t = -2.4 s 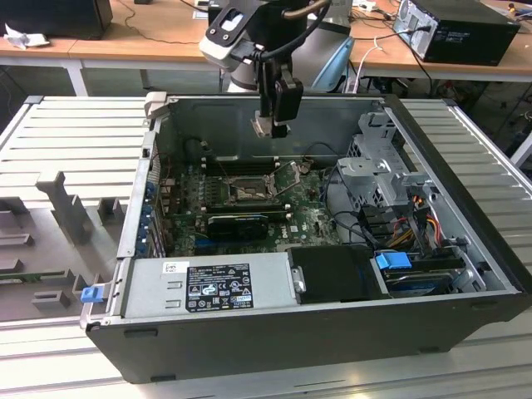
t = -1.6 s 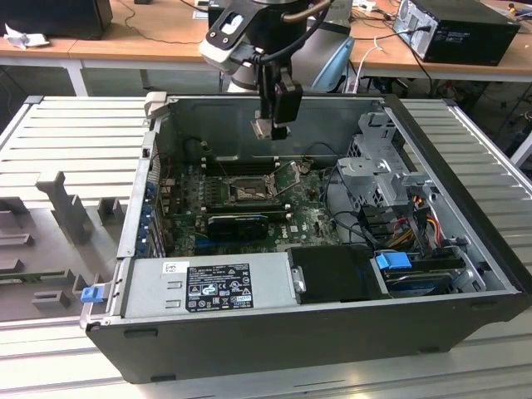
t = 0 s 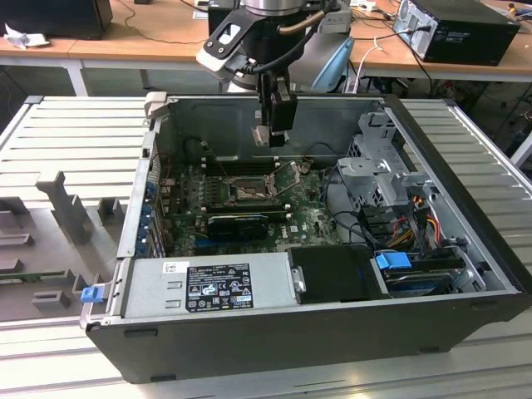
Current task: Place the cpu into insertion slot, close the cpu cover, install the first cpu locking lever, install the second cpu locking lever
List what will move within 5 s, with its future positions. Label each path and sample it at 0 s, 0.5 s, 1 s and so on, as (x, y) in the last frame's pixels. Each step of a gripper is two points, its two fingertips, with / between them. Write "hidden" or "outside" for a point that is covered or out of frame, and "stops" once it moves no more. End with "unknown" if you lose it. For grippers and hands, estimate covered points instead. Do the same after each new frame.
silver CPU chip: (270, 135) (270, 138) (269, 140) (269, 142) (269, 145) (269, 147) (269, 149) (269, 151) (268, 156) (267, 159) (266, 166)
gripper: (276, 148)/(269, 130) (275, 150)/(269, 132) (275, 153)/(269, 135) (274, 155)/(269, 137) (273, 158)/(269, 140) (273, 160)/(269, 141) (273, 162)/(269, 144) (272, 164)/(269, 146) (271, 170)/(268, 152) (271, 172)/(267, 154) (270, 179)/(266, 161)

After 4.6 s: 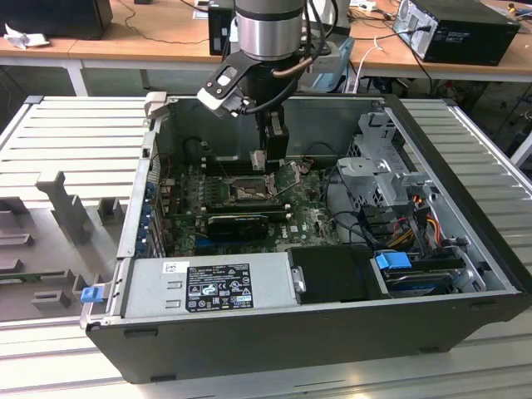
silver CPU chip: (267, 160) (266, 166) (266, 171) (265, 175) (264, 178) (261, 179) (259, 181) (256, 182) (254, 183) stops
gripper: (271, 173)/(267, 155) (270, 180)/(266, 162) (270, 183)/(265, 165) (269, 187)/(265, 169) (269, 190)/(264, 172) (267, 192)/(263, 174) (260, 193)/(257, 175) (259, 191)/(255, 174) (257, 193)/(254, 176) (254, 195)/(251, 178) (253, 196)/(251, 179)

